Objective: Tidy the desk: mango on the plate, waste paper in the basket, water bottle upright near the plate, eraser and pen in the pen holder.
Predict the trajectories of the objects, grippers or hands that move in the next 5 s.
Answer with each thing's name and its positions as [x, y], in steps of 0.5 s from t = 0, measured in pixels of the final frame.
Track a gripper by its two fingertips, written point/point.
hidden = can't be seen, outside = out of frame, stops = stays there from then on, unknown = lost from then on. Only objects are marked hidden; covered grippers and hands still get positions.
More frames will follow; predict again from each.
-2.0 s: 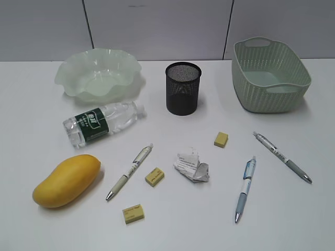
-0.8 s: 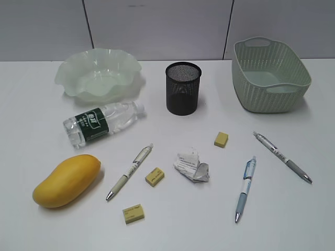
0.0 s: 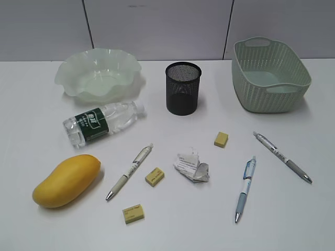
yellow mango: [67, 181] [67, 181] [67, 181] [67, 181] [67, 181] [67, 181] [55, 139] [42, 96] [68, 51] [99, 66] [97, 78]
robot's left gripper: outside outside outside [48, 155]/[76, 175] [53, 162]/[78, 182] [61, 174]/[85, 192] [59, 176]/[82, 193] [32, 96]/[65, 104] [62, 45]/[89, 48] [93, 62]/[115, 63] [88, 74]/[110, 74]

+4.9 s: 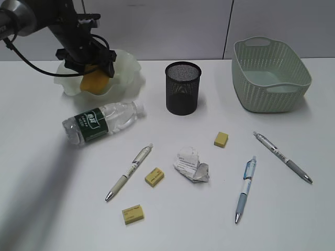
robot's left gripper: [88, 73]/[110, 74] [85, 71]/[109, 73] [69, 14]/[94, 14] [6, 19]/[36, 19] outside outside stops
robot's right gripper: outside outside outside outside outside outside outside outside outside outside [237, 121]/[268, 112]

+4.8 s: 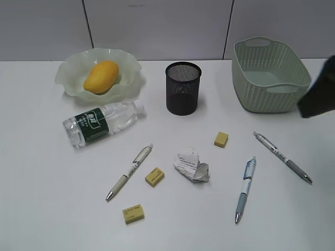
crumpled white paper: [192, 167] [192, 167] [192, 167] [191, 168] [193, 170] [193, 132] [234, 75] [281, 39] [272, 52] [250, 71] [250, 71]
robot's right gripper: [307, 107]/outside [208, 123]/[235, 115] [185, 161]/[208, 151] [179, 168]/[200, 157] [186, 163]/[187, 163] [185, 135]/[186, 135] [228, 40]/[229, 40] [279, 36]/[279, 36] [272, 35]/[284, 34] [277, 43]/[302, 41] [308, 23]/[334, 23]

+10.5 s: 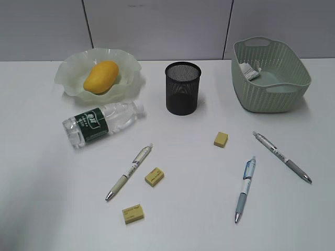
clear water bottle with green label: [102, 123] [102, 123] [102, 123] [102, 123] [102, 123] [95, 122] [70, 102] [41, 84] [30, 77] [49, 86] [68, 95]
robot's left gripper: outside [40, 91]/[57, 108] [92, 96]/[104, 111] [100, 110]/[110, 125] [102, 120]/[111, 134] [99, 123]/[111, 132] [70, 106]/[94, 107] [21, 79]/[46, 77] [34, 81]/[58, 83] [61, 81]/[81, 84] [66, 88]/[86, 91]

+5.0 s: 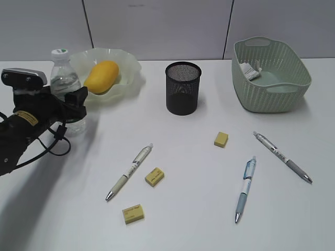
clear water bottle with green label: [68, 95] [63, 101] [59, 106] [58, 109] [57, 113] stops
robot's left gripper: [66, 88]/[86, 91] [62, 101]/[84, 104] [48, 101]/[73, 106] [40, 88]/[67, 93] [42, 81]/[72, 88] [18, 51]/[53, 59] outside/[20, 50] outside outside outside outside

